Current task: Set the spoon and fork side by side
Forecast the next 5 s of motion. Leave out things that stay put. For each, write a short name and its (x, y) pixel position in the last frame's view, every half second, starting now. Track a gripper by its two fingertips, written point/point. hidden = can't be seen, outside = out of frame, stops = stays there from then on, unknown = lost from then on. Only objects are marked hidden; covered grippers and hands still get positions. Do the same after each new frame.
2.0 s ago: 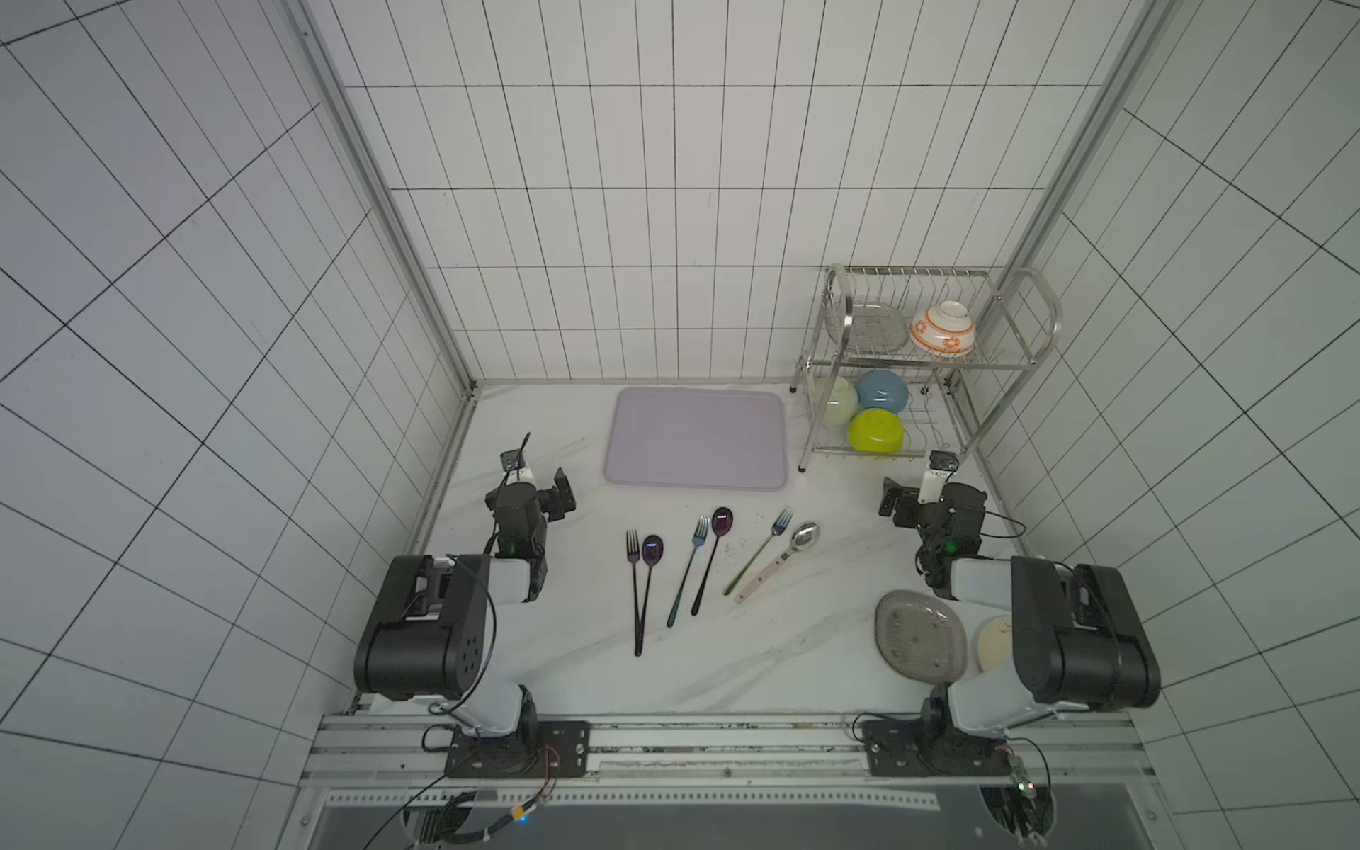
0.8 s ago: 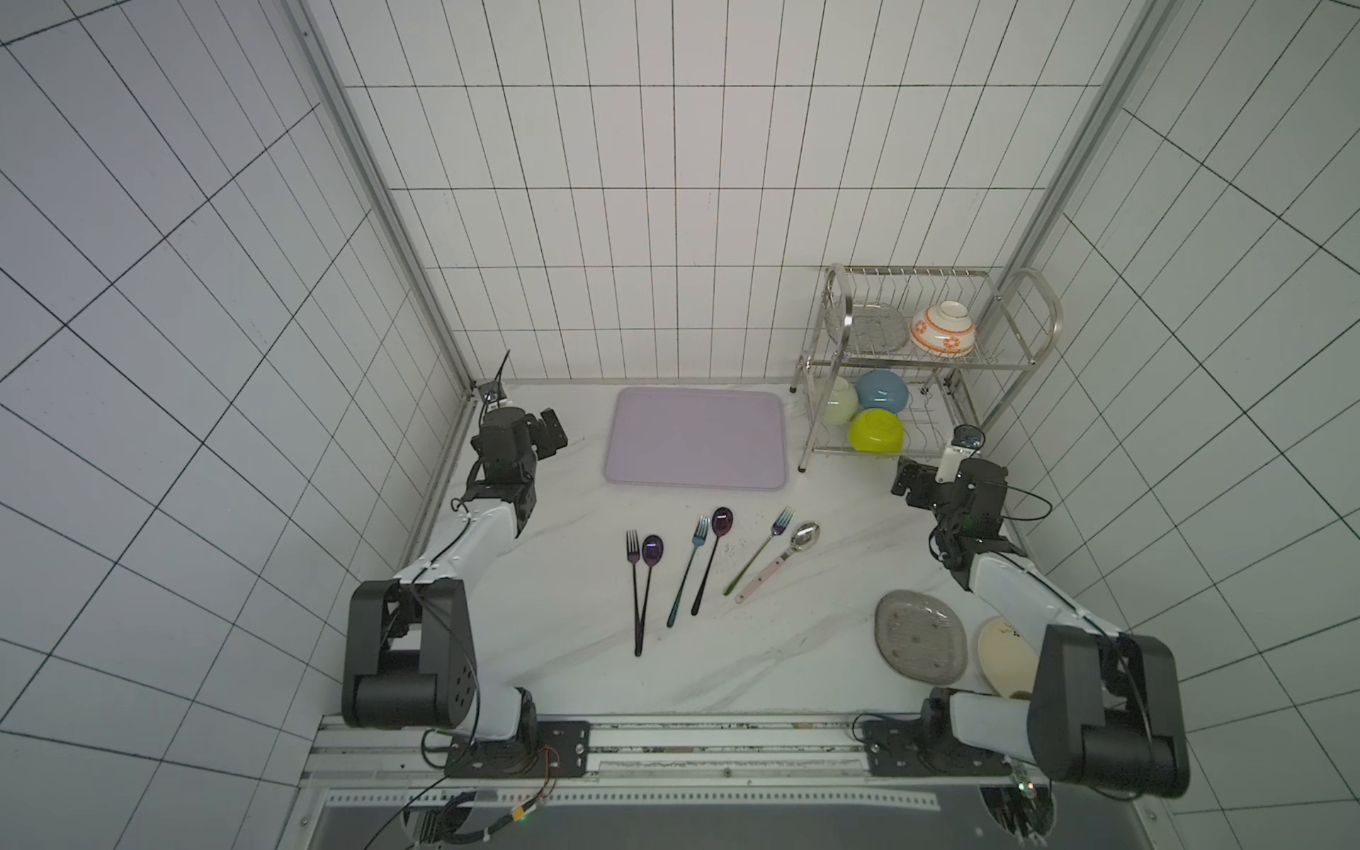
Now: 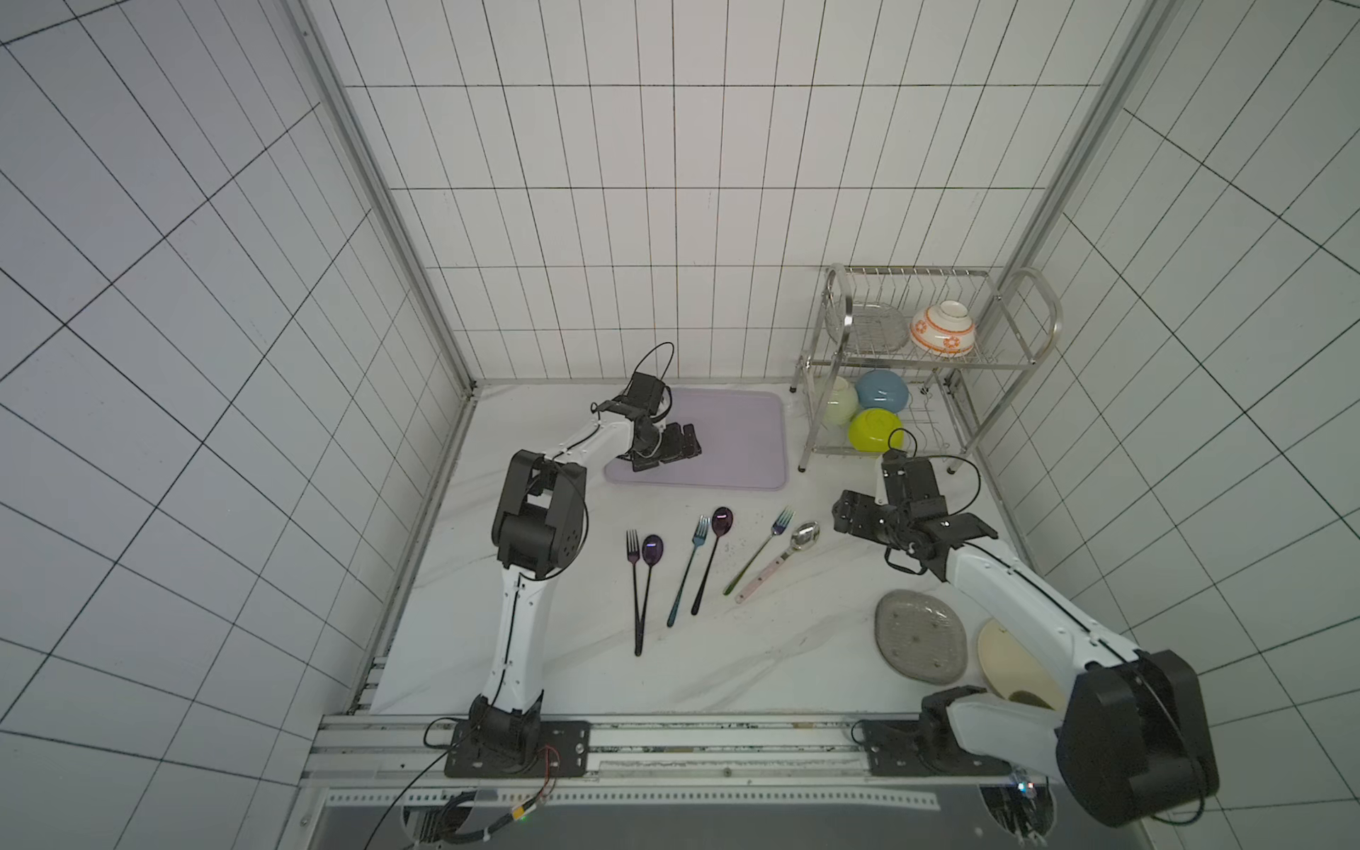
lavender tray: (697, 438) (693, 453) (689, 469) (688, 472) (688, 472) (688, 472) (691, 478) (698, 492) (702, 506) stops
dark purple fork: (633, 586) (633, 586) (633, 586) (635, 589) (635, 589) (635, 589) (635, 595) (635, 611) (633, 632) stops
dark purple spoon: (648, 582) (648, 582) (648, 582) (648, 584) (648, 584) (648, 584) (649, 590) (650, 605) (649, 620) stops
blue fork: (688, 569) (688, 573) (688, 577) (688, 578) (688, 578) (688, 578) (689, 584) (690, 600) (689, 616) stops
magenta spoon: (714, 550) (714, 555) (714, 560) (714, 561) (714, 561) (714, 561) (714, 568) (714, 587) (713, 600) stops
iridescent fork: (761, 548) (761, 549) (761, 550) (761, 550) (761, 550) (761, 550) (762, 556) (764, 571) (770, 582) stops
silver spoon with pink handle: (782, 557) (782, 557) (782, 557) (782, 557) (782, 557) (782, 557) (784, 560) (788, 570) (795, 581) stops
robot's left gripper: (661, 462)/(701, 452) (677, 488)/(716, 479) (676, 522)/(716, 519) (657, 522)/(702, 517) (576, 518)/(609, 501) (587, 532)/(611, 520) (591, 539)/(606, 531) (600, 551)/(605, 548) (597, 575)/(611, 566) (590, 574)/(629, 560) (610, 633)/(635, 629)
robot's right gripper: (834, 508)/(877, 521) (835, 521)/(879, 534) (835, 530)/(876, 542) (812, 516)/(846, 523) (789, 489)/(808, 492) (783, 493)/(791, 496) (786, 499)/(788, 500) (796, 526)/(798, 526) (805, 544)/(814, 546) (821, 502)/(849, 505) (840, 515)/(868, 519)

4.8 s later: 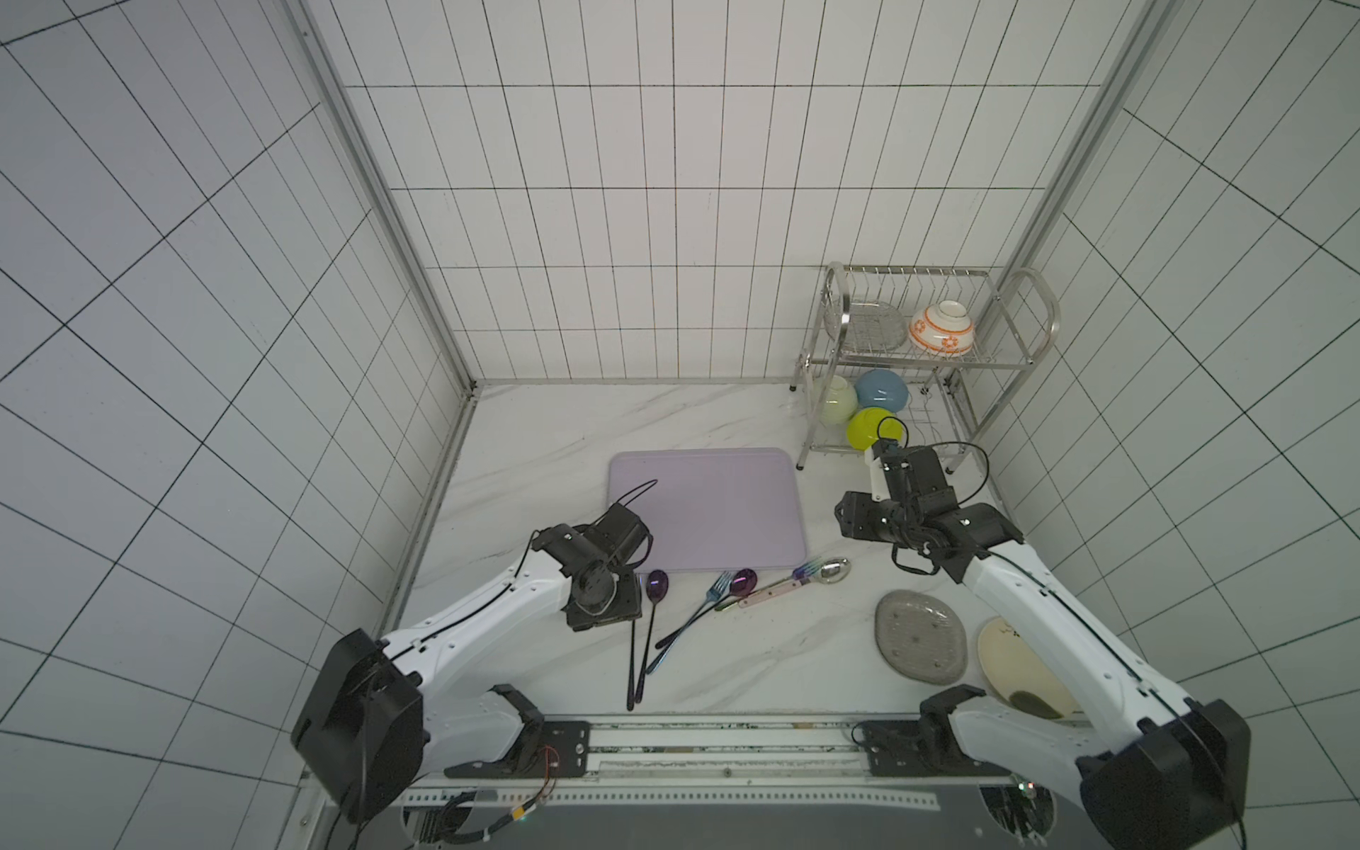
dark purple fork: (633, 635) (633, 635) (633, 635) (631, 640) (629, 595) (627, 550) (625, 506) stops
robot's left gripper: (598, 619)/(632, 611) (618, 631)/(637, 629) (632, 621)/(638, 621) (629, 623)/(631, 623) (617, 537)/(619, 537) (629, 479)/(630, 479) (628, 490)/(629, 490) (623, 503)/(624, 503) (620, 502)/(625, 502) (616, 498)/(633, 495) (630, 554)/(668, 550)
robot's right gripper: (837, 511)/(866, 514) (842, 517)/(866, 520) (842, 518)/(864, 522) (842, 523)/(862, 526) (843, 529)/(863, 532) (839, 528)/(857, 530) (841, 531)/(860, 533) (841, 532)/(861, 535) (841, 533)/(861, 535) stops

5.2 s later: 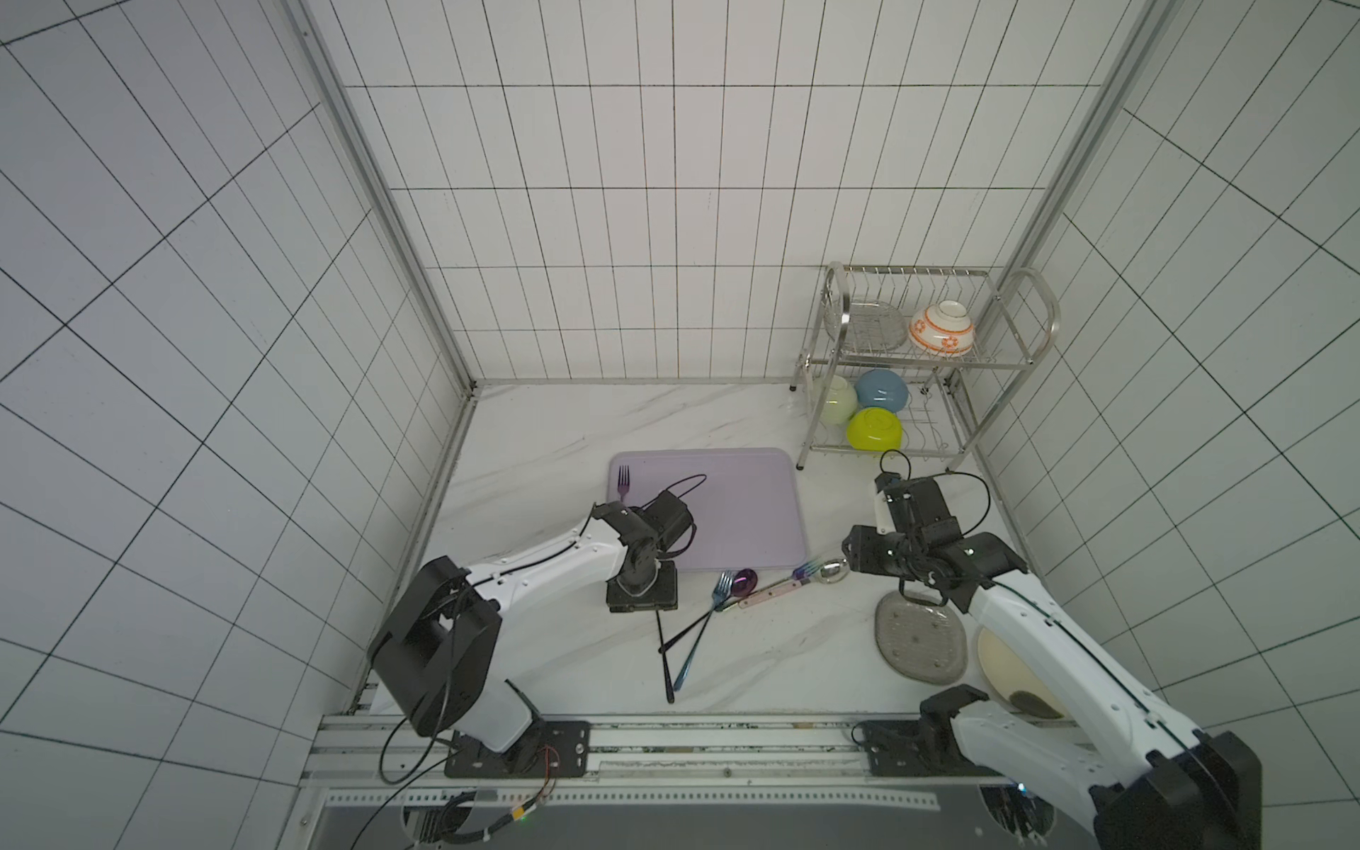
dark purple spoon: (659, 625) (659, 625) (659, 625) (655, 625) (646, 576) (640, 508) stops
robot's left gripper: (634, 607)/(667, 605) (651, 625)/(668, 621) (658, 617)/(661, 616) (659, 615)/(660, 615) (646, 561)/(648, 561) (642, 493)/(643, 493) (640, 499)/(641, 499) (636, 505)/(637, 505) (639, 504)/(640, 504) stops

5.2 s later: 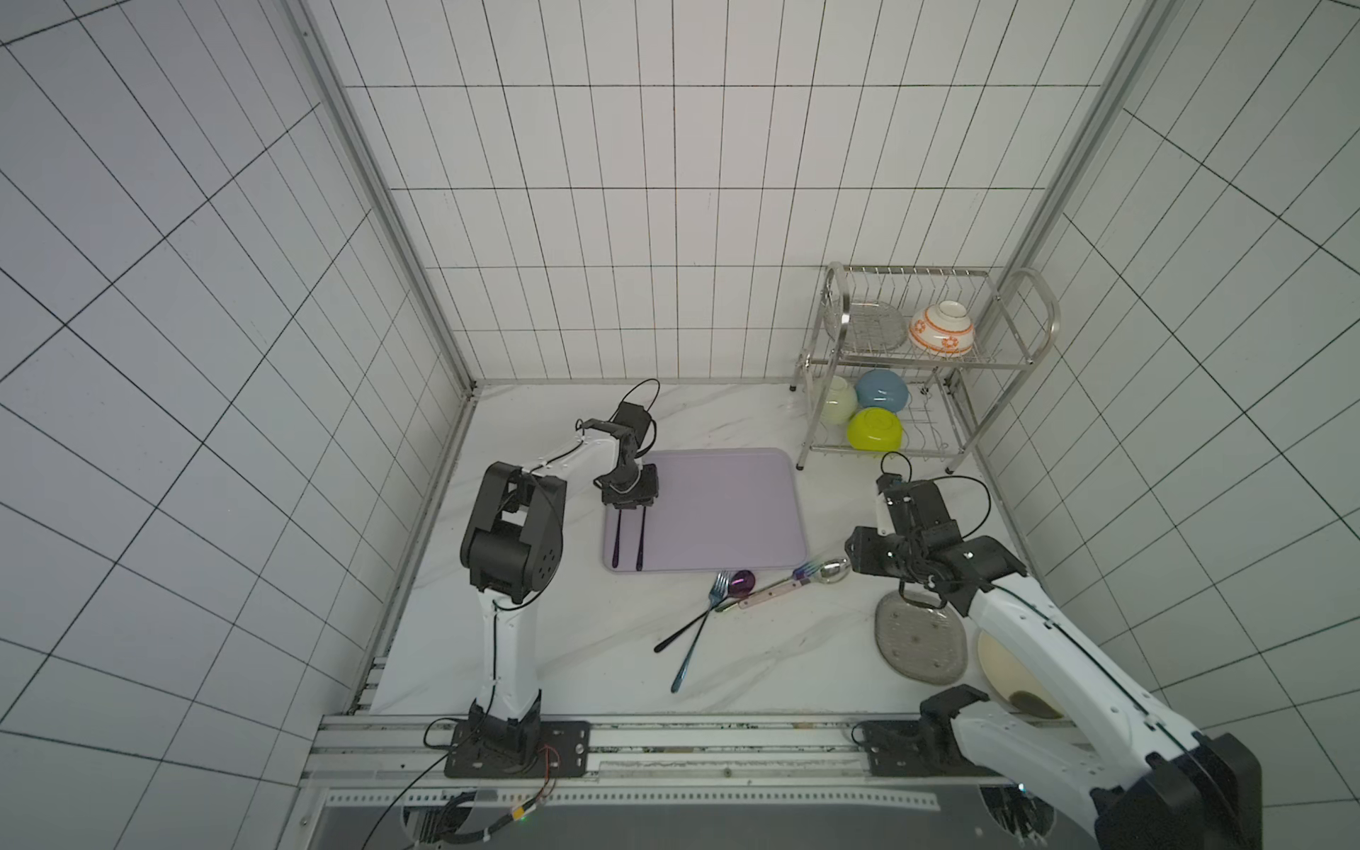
blue fork: (701, 627) (701, 627) (701, 627) (701, 627) (701, 627) (698, 627) (694, 630) (692, 577) (691, 520) stops
robot's left gripper: (636, 506)/(650, 503) (613, 482)/(643, 477) (576, 529)/(622, 518) (654, 588)/(688, 591) (692, 629)/(710, 636) (696, 627)/(707, 631) (694, 631)/(696, 631) (693, 603)/(694, 603) (700, 513)/(701, 513) stops
robot's right gripper: (847, 546)/(870, 548) (850, 543)/(887, 548) (855, 543)/(895, 553) (809, 567)/(834, 582) (833, 591)/(849, 604) (833, 592)/(849, 605) (834, 591)/(850, 603) (836, 587)/(853, 599) (830, 572)/(848, 580) stops

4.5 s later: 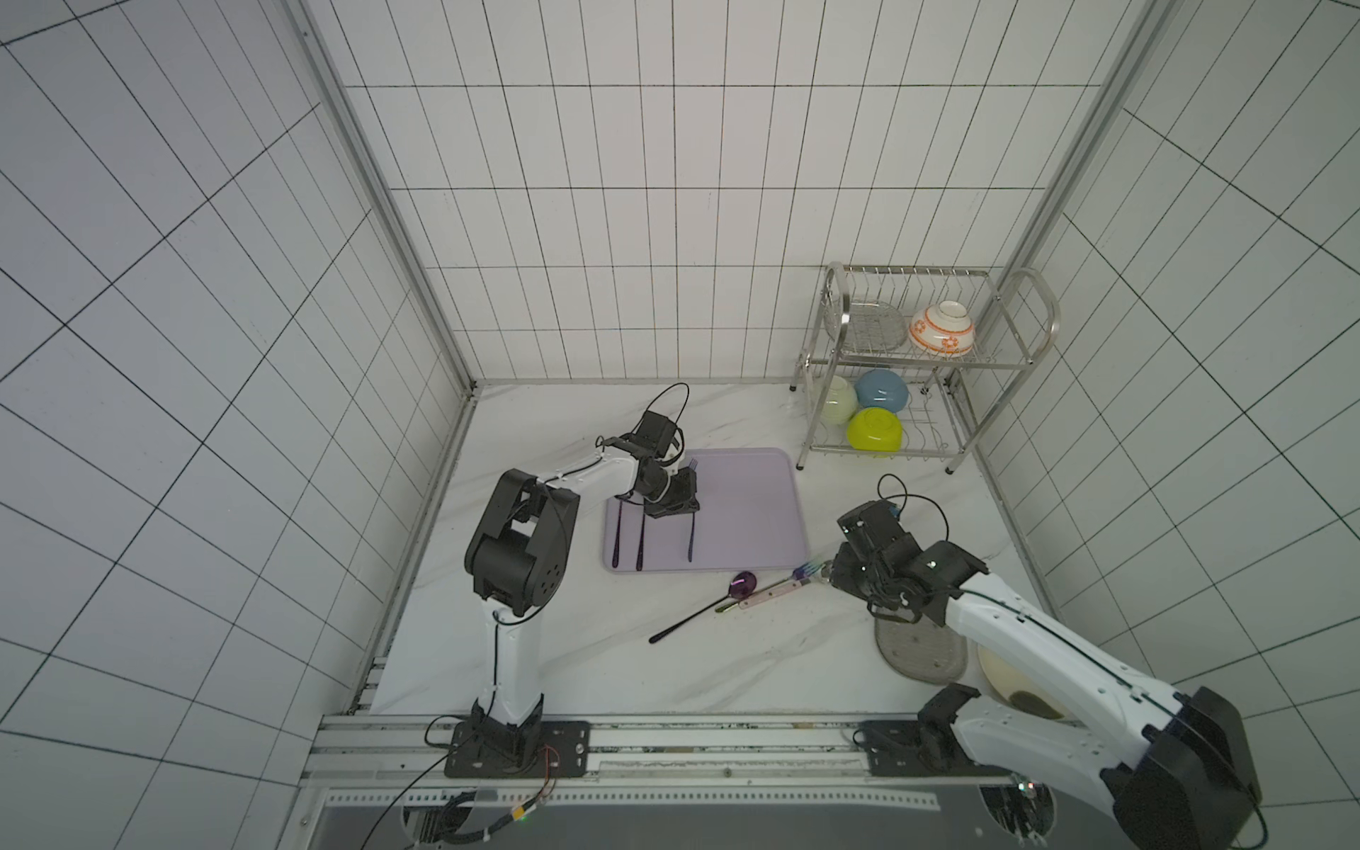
robot's left gripper: (696, 508)/(697, 508) (691, 516)/(692, 516) (686, 518)/(695, 515) (683, 519)/(702, 515) (602, 498)/(637, 484) (541, 547)/(593, 523) (542, 556)/(594, 532) (544, 558)/(595, 534) (546, 558)/(597, 535) stops
robot's right gripper: (837, 569)/(854, 577) (837, 569)/(855, 578) (836, 570)/(854, 578) (837, 571)/(854, 579) (782, 543)/(804, 546) (691, 518)/(709, 520) (692, 520)/(704, 522) (697, 518)/(700, 518) (688, 509)/(689, 509) stops

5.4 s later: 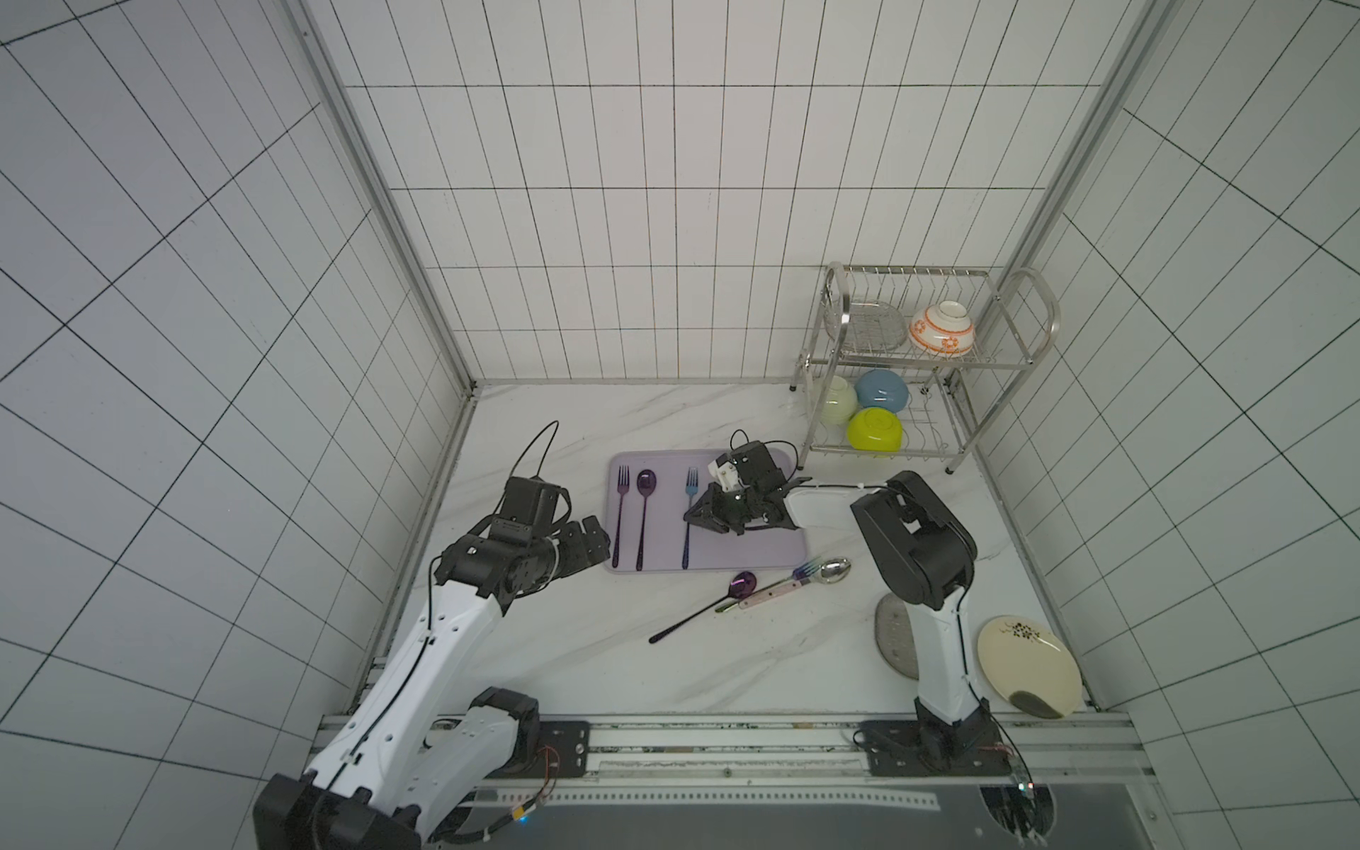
magenta spoon: (710, 603) (710, 603) (710, 603) (710, 603) (711, 607) (711, 610) (716, 612) (726, 541) (722, 511) (717, 512) (711, 514)
robot's left gripper: (556, 563)/(606, 540) (578, 565)/(629, 550) (670, 612)/(712, 631) (692, 592)/(715, 607) (695, 600)/(711, 614) (709, 612)/(711, 614) (715, 614)/(716, 615) (730, 532)/(731, 532) (722, 508)/(723, 508) (718, 510)/(719, 510) (709, 514)/(715, 513)
robot's right gripper: (685, 516)/(689, 518) (704, 501)/(719, 507) (806, 528)/(822, 534) (837, 539)/(853, 547) (844, 540)/(860, 548) (847, 543)/(862, 551) (848, 548)/(863, 557) (853, 545)/(867, 553) (848, 553)/(862, 561) stops

